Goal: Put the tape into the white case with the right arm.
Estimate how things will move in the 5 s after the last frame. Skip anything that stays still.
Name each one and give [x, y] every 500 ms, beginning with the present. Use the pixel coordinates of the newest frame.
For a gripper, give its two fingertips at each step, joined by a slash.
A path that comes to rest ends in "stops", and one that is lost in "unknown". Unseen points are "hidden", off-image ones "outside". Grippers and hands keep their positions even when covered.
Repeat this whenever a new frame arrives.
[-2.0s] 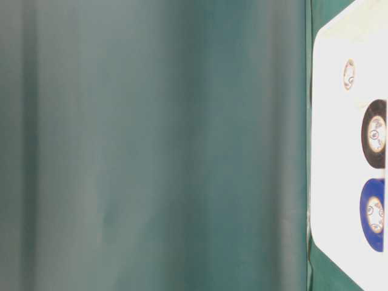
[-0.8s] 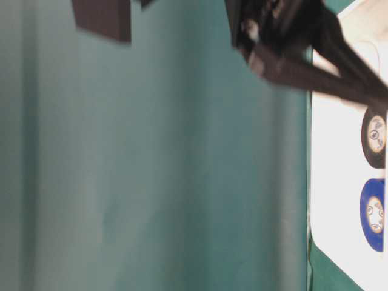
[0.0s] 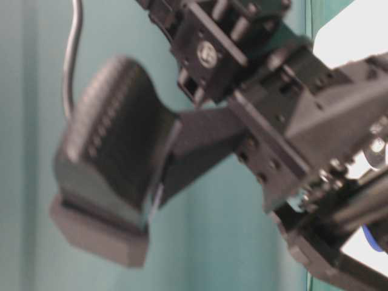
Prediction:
red tape roll: hidden hidden hidden hidden hidden hidden hidden hidden [341, 259] [336, 219] [337, 154]
robot's right gripper: outside outside outside outside outside outside outside outside [365, 274]/[358, 270] [360, 244]/[353, 241] [351, 152]/[345, 151]

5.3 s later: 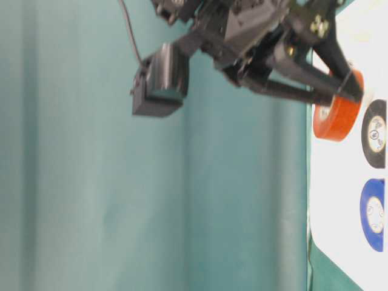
red tape roll: [338, 105] [347, 71] [355, 65] [372, 61] [383, 59] stops
robot's right gripper: [353, 99]/[347, 100] [363, 58]/[357, 59] [363, 58]/[355, 59] [379, 52]/[339, 60] outside/[318, 9] outside outside outside outside outside outside

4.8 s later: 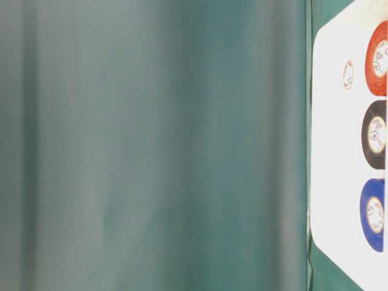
robot's right gripper: outside outside outside outside outside outside outside outside outside outside [387, 212]/[380, 211]

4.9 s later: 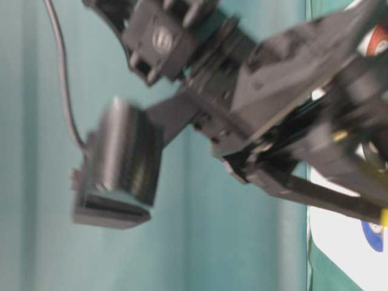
yellow tape roll: [386, 217] [332, 206] [298, 194] [302, 195] [327, 200] [345, 201] [351, 201] stops
robot's right gripper: outside [325, 206]/[320, 204] [286, 191]/[284, 189] [294, 194]/[291, 192] [298, 197]/[290, 191] [316, 186]/[294, 172] [320, 89]/[298, 88] outside outside outside outside

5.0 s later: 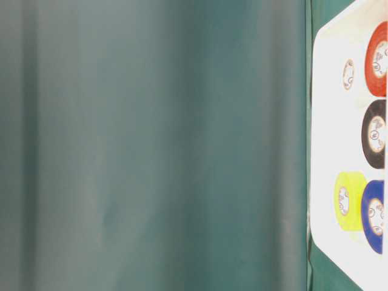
teal tape roll: hidden hidden hidden hidden hidden hidden hidden hidden [381, 6] [373, 41] [363, 83]

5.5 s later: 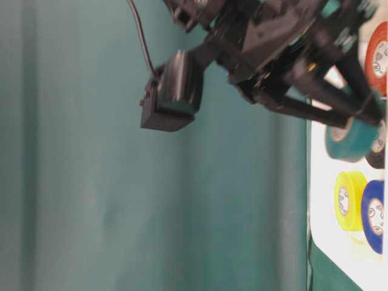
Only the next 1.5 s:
teal tape roll: [354, 124] [353, 132] [352, 140] [350, 148]
robot's right gripper: [377, 117]/[370, 118] [324, 130]/[320, 129] [328, 136]/[325, 136] [342, 139]/[312, 135]

